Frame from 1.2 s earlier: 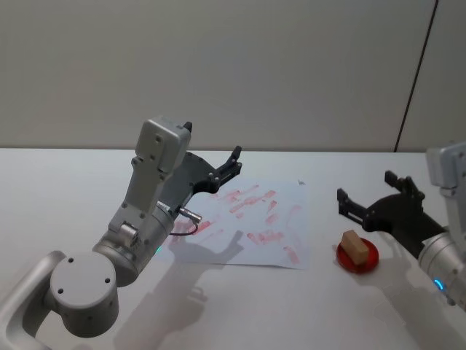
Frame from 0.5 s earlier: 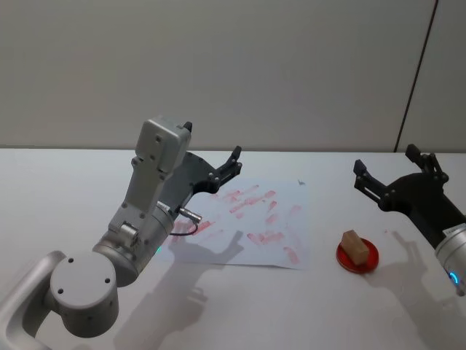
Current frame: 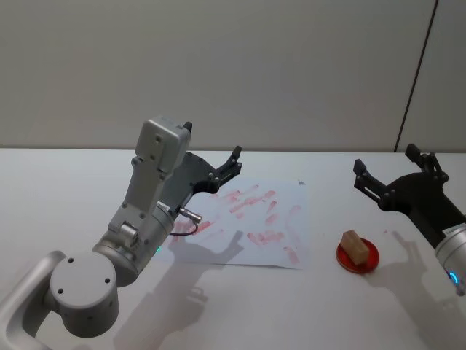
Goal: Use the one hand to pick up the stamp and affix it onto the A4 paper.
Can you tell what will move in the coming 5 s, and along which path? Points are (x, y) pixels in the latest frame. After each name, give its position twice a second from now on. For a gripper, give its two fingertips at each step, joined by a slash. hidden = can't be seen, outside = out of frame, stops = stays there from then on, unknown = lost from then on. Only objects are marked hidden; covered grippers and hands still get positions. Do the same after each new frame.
wooden stamp: (355, 248) (355, 248) (355, 248) (355, 248) (355, 248) (355, 248) (354, 248) (353, 249) (349, 246) (320, 212) (289, 210)
robot's right gripper: (356, 168)/(404, 153) (356, 169)/(404, 153) (362, 198)/(409, 182) (361, 239)/(407, 221) (344, 255)/(388, 235) (334, 259)/(376, 239) (330, 257)/(363, 241) (337, 253)/(351, 246) (337, 247)/(346, 242) (306, 211)/(315, 206) (274, 211)/(283, 205)

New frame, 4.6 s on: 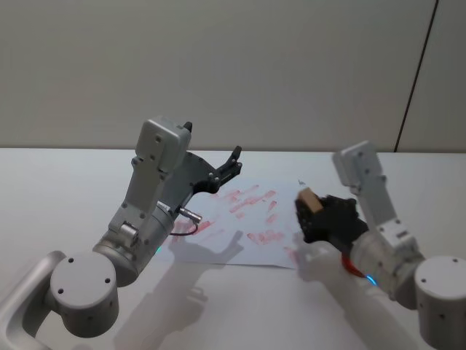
wooden stamp: (310, 206) (284, 211) (280, 236) (279, 236) (284, 234) (313, 227) (350, 235) (369, 242) (376, 246) (372, 249) (372, 249)
robot's right gripper: (296, 207)/(306, 201) (272, 215)/(281, 209) (272, 241)/(279, 234) (269, 247)/(276, 241) (272, 237)/(280, 232) (296, 219)/(305, 214) (340, 239)/(350, 235) (365, 247)/(375, 243) (363, 246)/(379, 239) (353, 250)/(389, 234) unknown

